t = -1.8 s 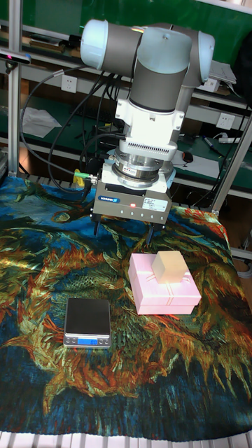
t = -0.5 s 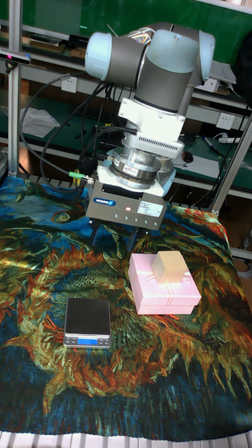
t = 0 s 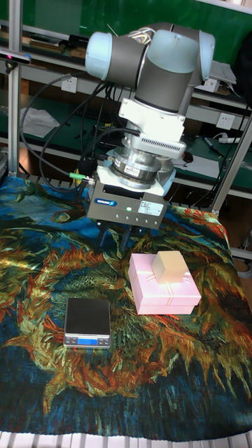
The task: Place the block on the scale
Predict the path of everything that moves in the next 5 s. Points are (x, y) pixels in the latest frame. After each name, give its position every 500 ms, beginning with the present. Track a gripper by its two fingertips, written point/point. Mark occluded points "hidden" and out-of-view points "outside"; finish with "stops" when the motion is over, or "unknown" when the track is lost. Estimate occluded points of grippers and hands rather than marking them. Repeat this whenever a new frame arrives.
two-finger gripper: (101, 246)/(122, 250) (112, 248)/(115, 249) (114, 242)/(118, 243) (126, 241)/(130, 242) (145, 241)/(148, 242) (163, 240)/(166, 241) (174, 241)/(177, 241) (179, 243)/(187, 243) (170, 243)/(194, 245) (163, 243)/(197, 245) (161, 243)/(195, 244)

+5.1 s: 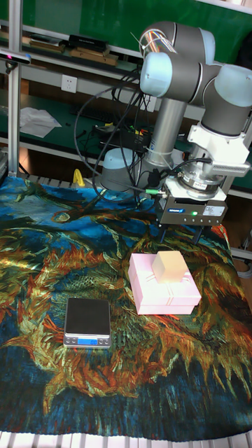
two-finger gripper: (161, 243)/(195, 244) (159, 250)/(194, 250) (158, 254)/(193, 253) (157, 256)/(192, 257) (155, 258)/(190, 260) (155, 260)/(189, 262) stops

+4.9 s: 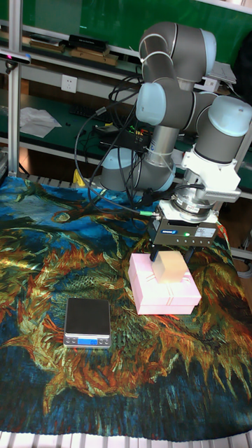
two-finger gripper: (153, 261)/(187, 264) (155, 260)/(189, 260) (157, 259)/(191, 258) (158, 259)/(191, 259) (157, 260)/(191, 260) (156, 262)/(190, 263) (156, 266)/(189, 267) (155, 270)/(188, 271) (156, 271)/(184, 273) (157, 273)/(182, 274) (156, 273)/(181, 275)

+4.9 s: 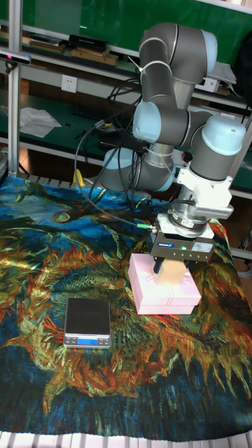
wooden block: (169, 268) (166, 265) (164, 260) (154, 256) (142, 255) (130, 256) (116, 266) (108, 277) (105, 285) (103, 290) (104, 288)
two-finger gripper: (156, 274)/(181, 275) (153, 269)/(179, 272) (149, 263)/(177, 267) (139, 259)/(167, 263) (127, 258)/(155, 262) (115, 259)/(144, 263) (101, 269)/(130, 273) (93, 279)/(122, 284) (90, 287)/(119, 292) (88, 292)/(117, 298) (90, 289)/(118, 297)

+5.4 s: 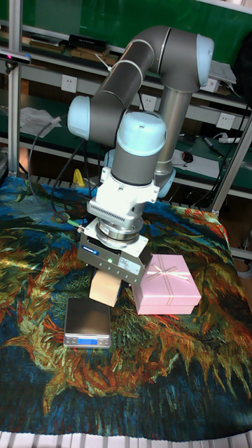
wooden block: (106, 287) (103, 291) (101, 295) (97, 299) (92, 303) (89, 307) (90, 310) (91, 311) stops
two-finger gripper: (92, 286)/(118, 296) (89, 291)/(116, 301) (87, 295)/(114, 305) (82, 300)/(110, 308) (77, 305)/(106, 313) (74, 309)/(103, 317) (75, 313)/(104, 319) (76, 315)/(106, 320) stops

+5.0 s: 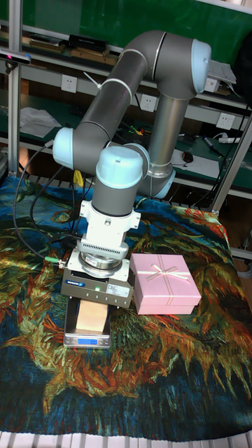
two-finger gripper: (77, 317)/(107, 320) (78, 317)/(108, 318) (77, 317)/(107, 318) (77, 318)/(107, 318) (75, 318)/(109, 319) (73, 319)/(112, 320) (72, 315)/(113, 316) (76, 306)/(118, 307) (82, 296)/(123, 297) (85, 286)/(118, 288) (87, 281)/(117, 283)

